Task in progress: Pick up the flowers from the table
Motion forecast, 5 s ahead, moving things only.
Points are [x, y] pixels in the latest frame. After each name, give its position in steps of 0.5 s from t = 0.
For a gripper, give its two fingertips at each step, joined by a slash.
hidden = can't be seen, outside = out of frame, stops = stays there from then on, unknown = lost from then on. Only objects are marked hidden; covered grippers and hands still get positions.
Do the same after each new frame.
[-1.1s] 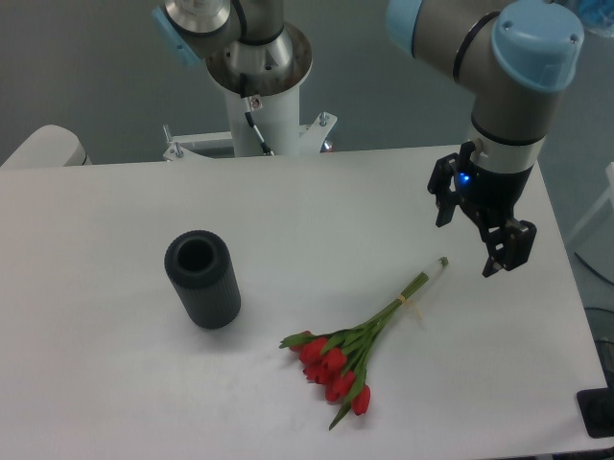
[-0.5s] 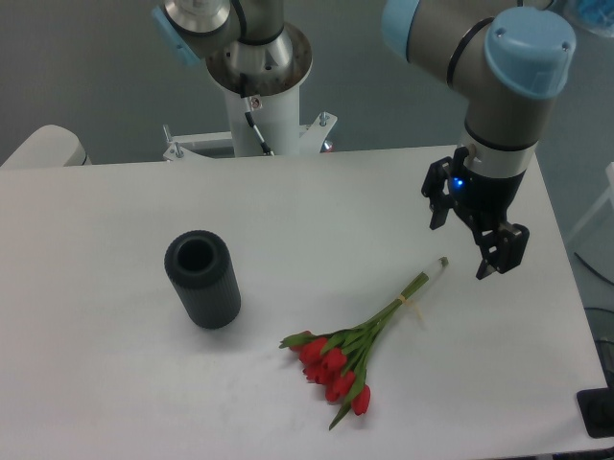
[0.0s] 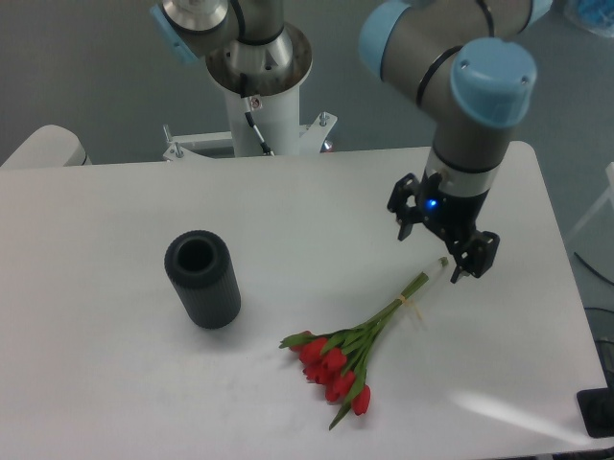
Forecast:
bouquet of red tulips: [356, 344] [356, 344] [356, 344] [356, 344] [356, 344] [356, 344] [352, 350] [348, 356] [341, 342] [370, 312] [383, 297]
gripper: [453, 278]/[404, 239] [427, 303]/[380, 272] [406, 324]/[364, 292] [400, 329]/[358, 299] [393, 339]/[351, 312] [381, 336]/[363, 323] [383, 339]/[369, 329] [381, 345]/[366, 334] [370, 328]/[352, 315] [406, 303]/[384, 291] [416, 295]/[393, 282]

